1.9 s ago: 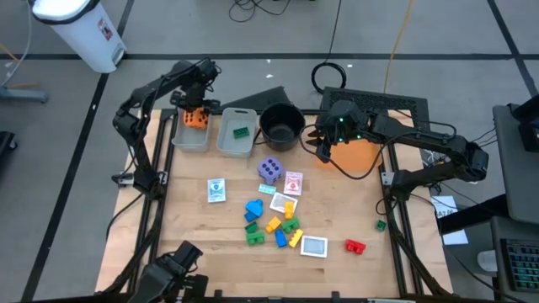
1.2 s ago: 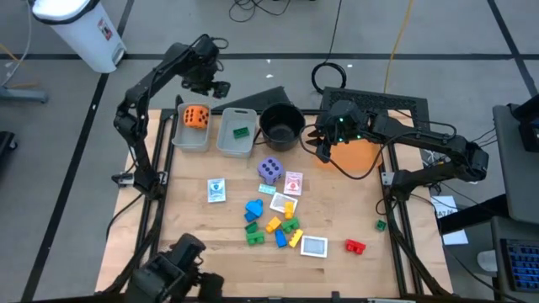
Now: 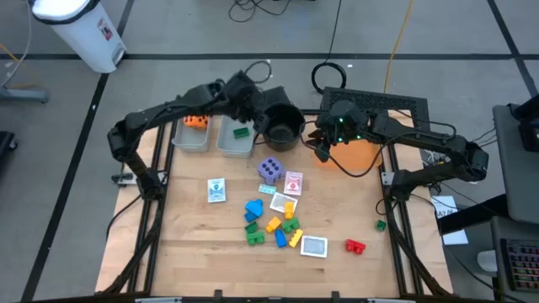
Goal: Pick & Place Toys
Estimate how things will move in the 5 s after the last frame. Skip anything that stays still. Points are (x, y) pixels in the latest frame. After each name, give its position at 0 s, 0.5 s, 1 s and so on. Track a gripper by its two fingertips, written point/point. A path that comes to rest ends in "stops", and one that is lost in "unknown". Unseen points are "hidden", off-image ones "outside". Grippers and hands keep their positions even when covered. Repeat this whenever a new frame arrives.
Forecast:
robot's left gripper: (260, 117)/(270, 124) (252, 138)/(259, 145) (234, 155)/(238, 162) (233, 168)/(234, 179) (231, 169)/(231, 182) stops
robot's right gripper: (306, 143)/(308, 137) (303, 160)/(304, 156) (291, 160)/(291, 157) (285, 184)/(286, 178) (348, 236)/(348, 229) (370, 230)/(371, 223) (374, 236)/(376, 227) (379, 236)/(381, 223) (382, 233)/(386, 221) (381, 232)/(385, 221) (381, 226)/(383, 220)

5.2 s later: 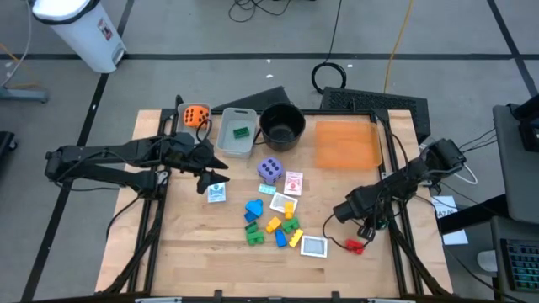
small green block: (382, 223) hidden hidden hidden (349, 208) hidden hidden hidden hidden hidden hidden
robot's right gripper: (379, 225)/(381, 221) (365, 221)/(366, 218) (352, 210)/(355, 207) (337, 208)/(340, 206) (318, 213)/(319, 210) (330, 222)/(333, 219) (337, 226)/(341, 222) (347, 219)/(357, 207) (347, 215)/(357, 201) (349, 215)/(359, 203) (351, 212)/(356, 206)

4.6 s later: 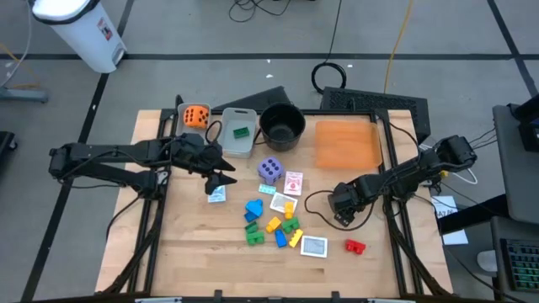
small green block: hidden hidden (317, 186) (301, 173) (292, 178) (293, 182) (294, 184) stops
robot's left gripper: (236, 170)/(238, 182) (236, 170)/(237, 182) (240, 166)/(240, 177) (245, 163)/(240, 177) (265, 166)/(256, 183) (277, 173)/(266, 188) (294, 176)/(282, 190) (298, 179)/(287, 192) (298, 183)/(290, 192) stops
robot's right gripper: (349, 214)/(358, 204) (351, 211)/(356, 206) (320, 196)/(325, 193) (294, 173)/(294, 171) (288, 183)/(285, 183) (292, 185)/(287, 186) (294, 189)/(289, 190) stops

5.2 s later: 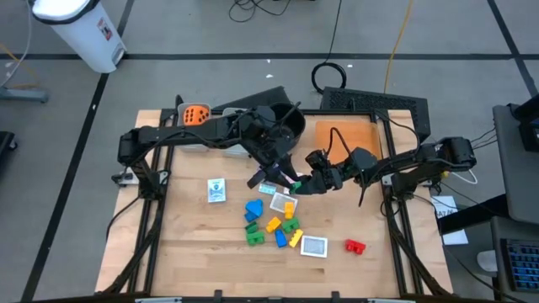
small green block: (296, 187) (301, 190) (301, 185) (298, 158) (302, 136) (308, 119) (309, 111) (308, 109) (307, 107) (307, 110) (307, 114)
robot's left gripper: (298, 184)/(293, 189) (296, 186)/(295, 187) (298, 175)/(295, 178) (276, 134)/(274, 137) (277, 130)/(277, 135) (297, 126)/(299, 134) (294, 101)/(303, 120) (305, 97)/(313, 114) (307, 93)/(314, 110) (311, 102)/(316, 117) (310, 103)/(313, 114)
robot's right gripper: (295, 191)/(290, 192) (295, 190)/(289, 191) (292, 180)/(288, 181) (291, 152)/(286, 153) (296, 118)/(293, 118) (307, 106)/(302, 107) (313, 89)/(309, 91) (306, 89)/(302, 91) (303, 97)/(298, 99) (302, 101)/(297, 103) (302, 101)/(297, 104)

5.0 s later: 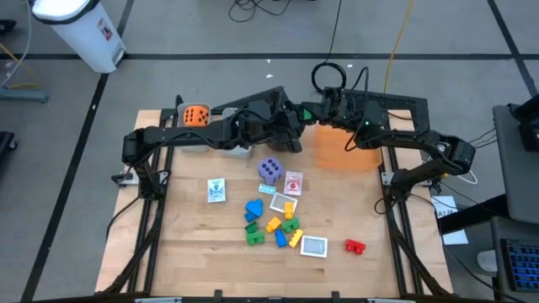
small green block: (307, 114) (294, 93) (274, 79) (261, 92) (249, 111) (237, 124) hidden hidden hidden hidden hidden
robot's left gripper: (310, 103)/(313, 114) (302, 94)/(307, 106) (274, 68)/(280, 79) (259, 79)/(263, 86) (260, 115)/(263, 120) (234, 117)/(238, 121) (229, 111)/(234, 114) (235, 112)/(239, 117) (239, 116)/(243, 121) (235, 122)/(239, 127) (235, 121)/(240, 126)
robot's right gripper: (302, 101)/(297, 104) (306, 99)/(300, 101) (320, 86)/(310, 88) (317, 89)/(308, 90) (308, 99)/(301, 100) (301, 104)/(296, 105) (293, 116)/(292, 117) (291, 122)/(289, 122) (290, 124)/(289, 124) stops

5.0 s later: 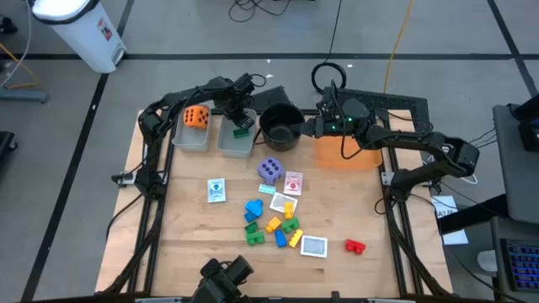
robot's left gripper: (235, 121)/(240, 126) (236, 119)/(241, 124) (236, 119)/(242, 124) (235, 118)/(241, 123) (235, 119)/(243, 125) (239, 113)/(246, 118) (236, 80)/(240, 83) (235, 113)/(236, 116) (243, 163)/(244, 167) (222, 191)/(225, 193) (212, 180)/(216, 183)
robot's right gripper: (289, 127)/(289, 127) (289, 127)/(289, 127) (289, 127)/(289, 127) (289, 127)/(289, 127) (289, 127)/(289, 127) (289, 127)/(289, 127) (290, 134)/(289, 133) (287, 146)/(286, 145) (286, 170)/(283, 168) (281, 156)/(278, 152) (274, 150)/(275, 142)

